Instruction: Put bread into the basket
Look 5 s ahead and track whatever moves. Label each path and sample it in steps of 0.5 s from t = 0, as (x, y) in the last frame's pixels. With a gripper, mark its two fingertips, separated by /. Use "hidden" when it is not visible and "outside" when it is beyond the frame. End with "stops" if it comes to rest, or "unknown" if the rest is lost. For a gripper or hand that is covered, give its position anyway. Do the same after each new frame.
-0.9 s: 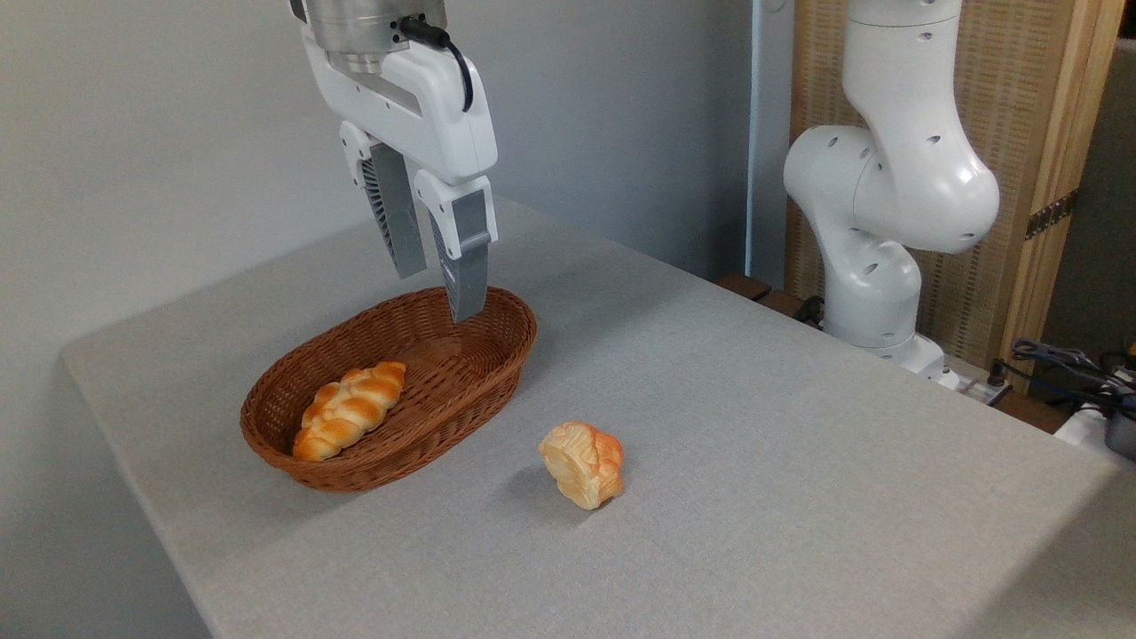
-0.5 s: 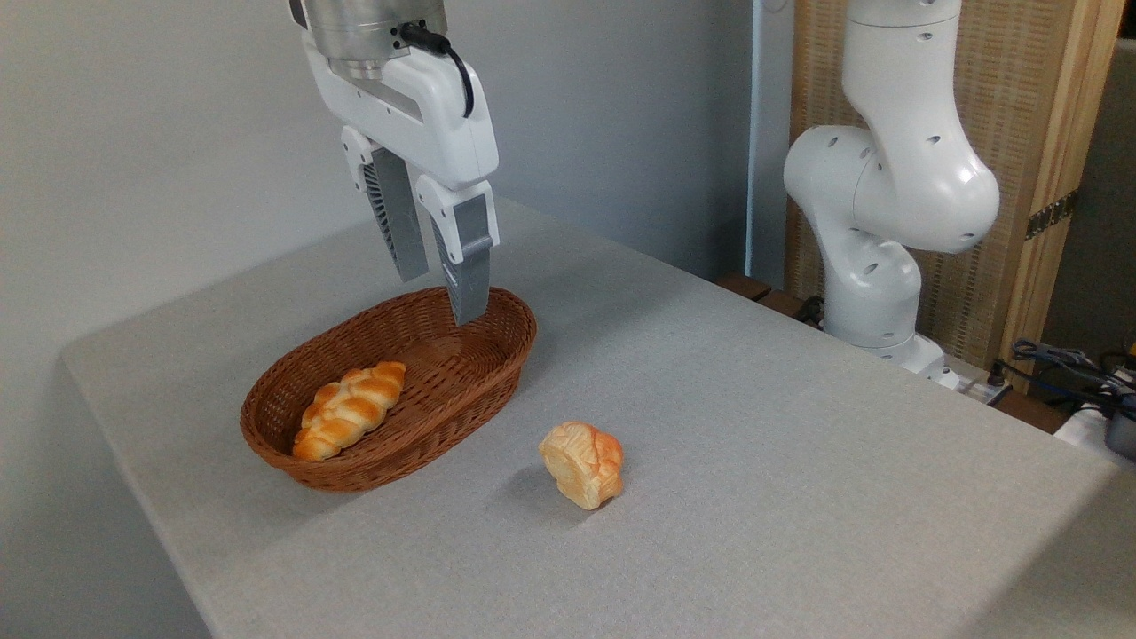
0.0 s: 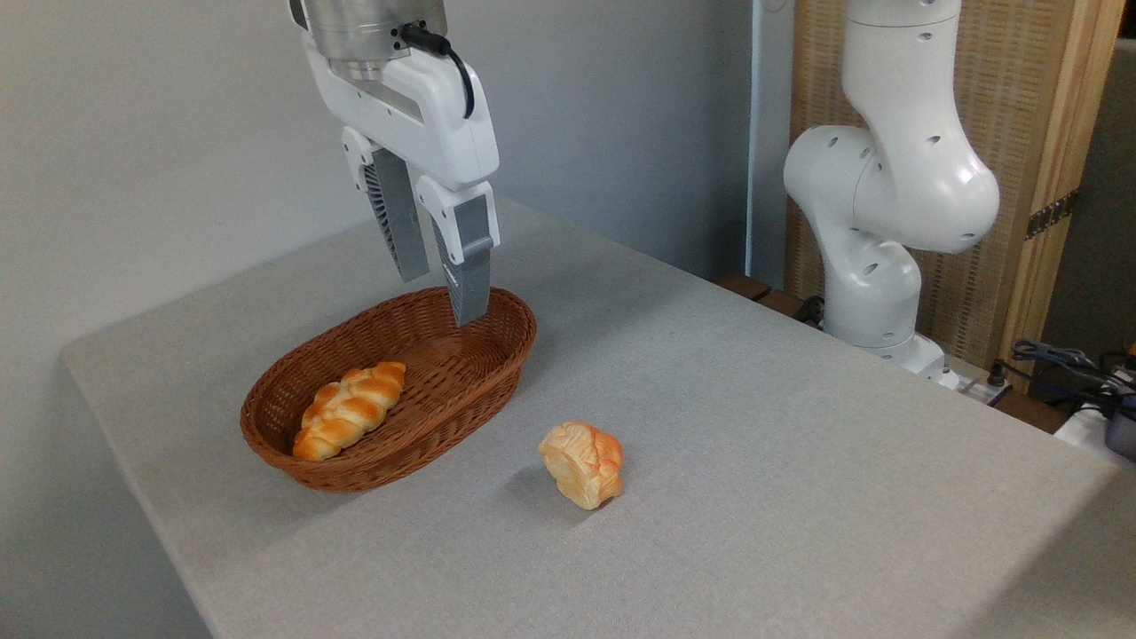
round bread roll: (582, 465) (582, 465) (582, 465) (583, 466) (588, 468) (596, 470) (599, 469) (591, 466) (537, 382) (474, 313) (440, 349)
white gripper with grey fingers: (414, 277)/(469, 321) (442, 288)/(501, 332) (483, 325)/(545, 370) (524, 389)/(589, 435) (539, 420)/(605, 465) (556, 432)/(620, 475) (569, 439)/(620, 474) (568, 438)/(607, 466) (519, 353)/(552, 378) (458, 268)/(489, 293) (416, 265)/(454, 294)

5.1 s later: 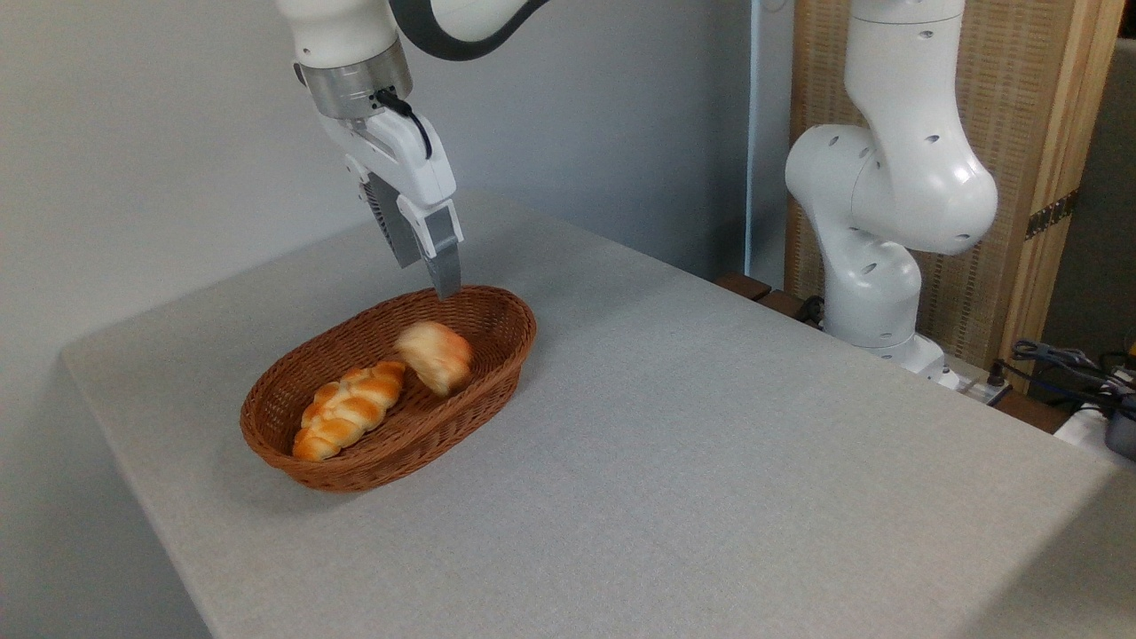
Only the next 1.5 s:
round bread roll: (433, 357) (417, 376) stops
white gripper with grey fingers: (408, 264)/(447, 295) (374, 260)/(430, 299) (383, 280)/(443, 324) (410, 279)/(471, 322)

